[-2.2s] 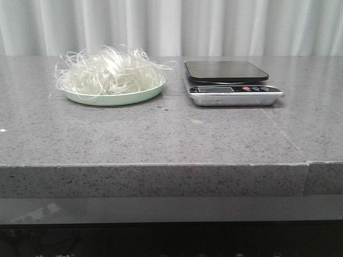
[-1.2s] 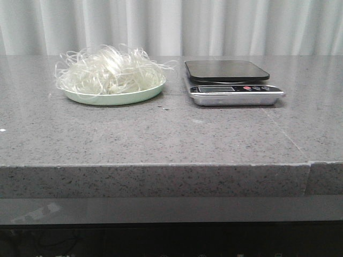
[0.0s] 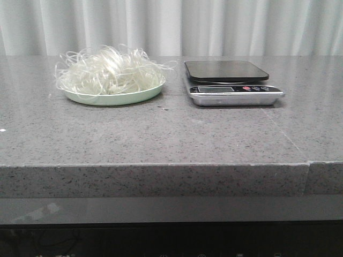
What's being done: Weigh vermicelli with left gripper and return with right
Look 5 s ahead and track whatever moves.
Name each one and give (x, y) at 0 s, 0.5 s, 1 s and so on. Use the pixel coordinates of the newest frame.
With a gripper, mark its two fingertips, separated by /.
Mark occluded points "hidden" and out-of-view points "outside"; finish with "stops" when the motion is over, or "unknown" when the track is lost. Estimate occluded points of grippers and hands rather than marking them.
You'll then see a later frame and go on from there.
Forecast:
white vermicelli bundle: (111, 73) (111, 73) (111, 73) (111, 73) (111, 73) (111, 74) (112, 74) (113, 72) (164, 38) (207, 23) (221, 51)
left gripper: outside outside outside (16, 16)/(59, 24) (48, 33)/(86, 40) (98, 59)/(129, 66) (105, 63)/(128, 69) (111, 65)/(120, 67) outside outside (212, 25)/(227, 27)

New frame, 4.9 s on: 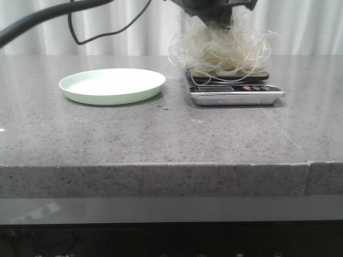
white vermicelli bundle: (221, 50) (220, 52) (220, 52) (220, 52) (220, 52) (220, 52) (220, 52) (220, 53) (220, 54) (219, 55) (193, 47)
left gripper: (215, 29)/(226, 31) (202, 13)/(232, 18) outside outside outside outside outside outside outside outside outside
right gripper: outside outside outside outside outside outside outside (253, 8)/(292, 7) (234, 24)/(263, 21) (214, 39)/(234, 34) outside

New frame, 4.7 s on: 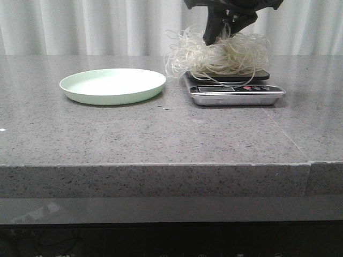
white vermicelli bundle: (219, 55) (180, 42) (141, 29) (112, 30) (120, 70) stops
right gripper: (208, 44)/(224, 39) outside outside outside (103, 35)/(128, 33) outside outside outside outside outside outside

